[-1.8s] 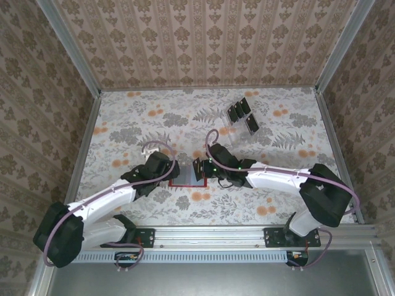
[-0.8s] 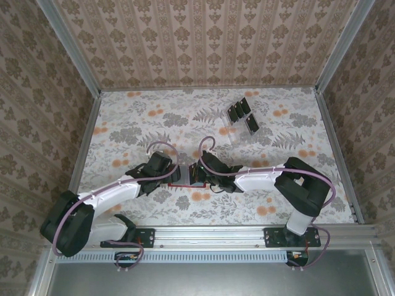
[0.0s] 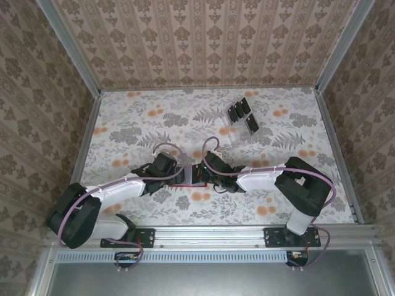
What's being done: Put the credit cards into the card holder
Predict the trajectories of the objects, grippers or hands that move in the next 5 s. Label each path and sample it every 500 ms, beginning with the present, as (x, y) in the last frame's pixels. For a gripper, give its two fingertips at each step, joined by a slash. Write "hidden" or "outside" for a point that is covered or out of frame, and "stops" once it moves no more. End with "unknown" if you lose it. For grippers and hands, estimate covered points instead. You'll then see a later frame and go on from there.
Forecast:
robot's right gripper: (202, 172)/(202, 172) (202, 171)/(202, 172) (201, 171)/(202, 171) (197, 169)/(197, 169) (196, 169)/(196, 169) (196, 170)/(196, 170) (195, 170)/(195, 170) (195, 171)/(195, 171) (194, 172)/(195, 172) stops

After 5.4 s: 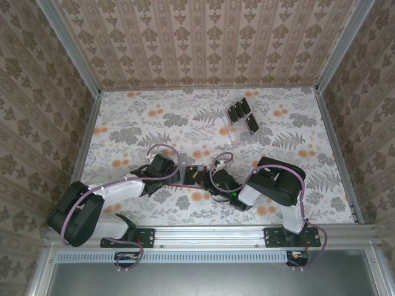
black credit card: (191, 176) (188, 175) (185, 175) (187, 176) (189, 177) (189, 177) (186, 178) (183, 178) stops
robot's left gripper: (153, 176)/(173, 172) (153, 176)/(173, 172) (153, 176)/(173, 172) (150, 177)/(171, 174) (148, 177)/(169, 173) (148, 179)/(169, 175) (148, 179)/(169, 175) (148, 179)/(169, 175) (146, 181)/(167, 177) stops
robot's right gripper: (195, 175)/(195, 176) (191, 175)/(192, 175) (188, 174)/(189, 175) (189, 169)/(198, 174) (198, 172)/(202, 173) (197, 173)/(197, 173) (192, 174)/(192, 174) (190, 175)/(190, 175) stops

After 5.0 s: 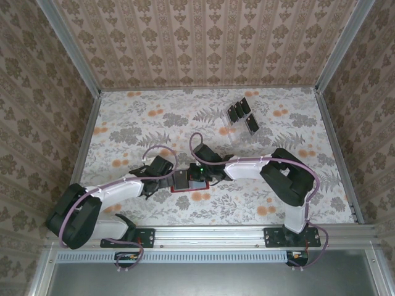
red card holder: (189, 179) (189, 179) (189, 179) (189, 179) (188, 179) (192, 179) (199, 181) (206, 182) stops
robot's left gripper: (146, 181)/(167, 177) (151, 172)/(171, 166) (162, 172)/(180, 167) (166, 175)/(184, 171) (168, 175)/(187, 171) (174, 172)/(192, 168) (186, 170)/(204, 168) (200, 168)/(217, 166) (207, 175)/(225, 175) (204, 178)/(223, 177) (190, 163)/(208, 160)
robot's right gripper: (188, 176)/(189, 176) (196, 163)/(209, 163) (206, 173)/(218, 172) (212, 174)/(213, 174) (213, 175)/(213, 175) (213, 175)/(213, 175) (214, 174)/(216, 174) (230, 159)/(241, 162) (239, 164)/(250, 168) (237, 166)/(247, 170) (218, 181)/(225, 182)

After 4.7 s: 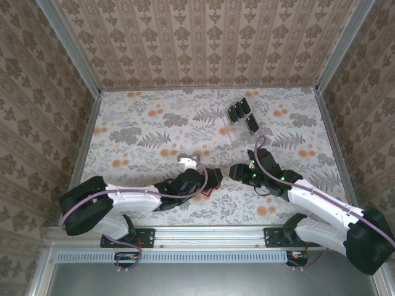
red card holder: (208, 182) (206, 181) hidden hidden (208, 175) stops
robot's left gripper: (201, 173)/(219, 171) (180, 160)/(198, 155) (171, 162)/(189, 157) (172, 162)/(190, 158) (173, 163)/(191, 158) (174, 162)/(193, 158) (175, 159)/(196, 158) (174, 161)/(195, 161) (176, 160)/(197, 161) (178, 164)/(199, 165) (180, 166)/(199, 167)
robot's right gripper: (231, 172)/(240, 175) (207, 181)/(214, 181) (189, 196)/(196, 195) (196, 195)/(202, 194) (205, 188)/(211, 187) (208, 184)/(214, 184) (213, 175)/(218, 175) (213, 176)/(216, 176) (211, 178)/(213, 178) stops

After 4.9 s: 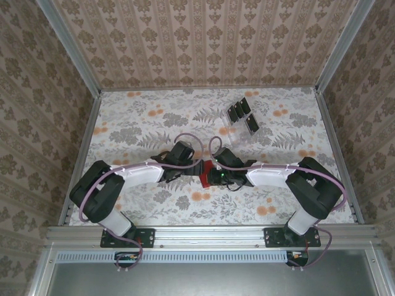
robot's right gripper: (209, 179)/(211, 179) (209, 178)/(212, 178) (218, 157)/(223, 157) (217, 165)/(222, 164) (216, 167)/(221, 166) (217, 166)/(219, 166) (215, 166)/(216, 166) (210, 166)/(210, 166) (208, 169)/(208, 169) stops

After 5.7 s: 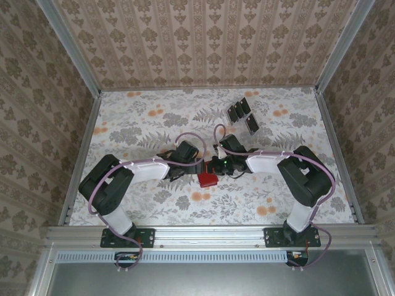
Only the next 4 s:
robot's left gripper: (179, 165)/(199, 165) (178, 165)/(198, 165) (174, 158)/(194, 156) (155, 139)/(176, 136) (123, 138)/(147, 135) (106, 141)/(130, 137) (119, 144)/(141, 144) (116, 139)/(138, 138) (117, 139)/(138, 139)
robot's right gripper: (208, 171)/(209, 171) (205, 170)/(211, 171) (202, 163)/(214, 165) (214, 146)/(231, 148) (253, 137)/(275, 141) (279, 123)/(302, 132) (277, 135)/(299, 140) (269, 139)/(291, 142) (267, 134)/(289, 136)

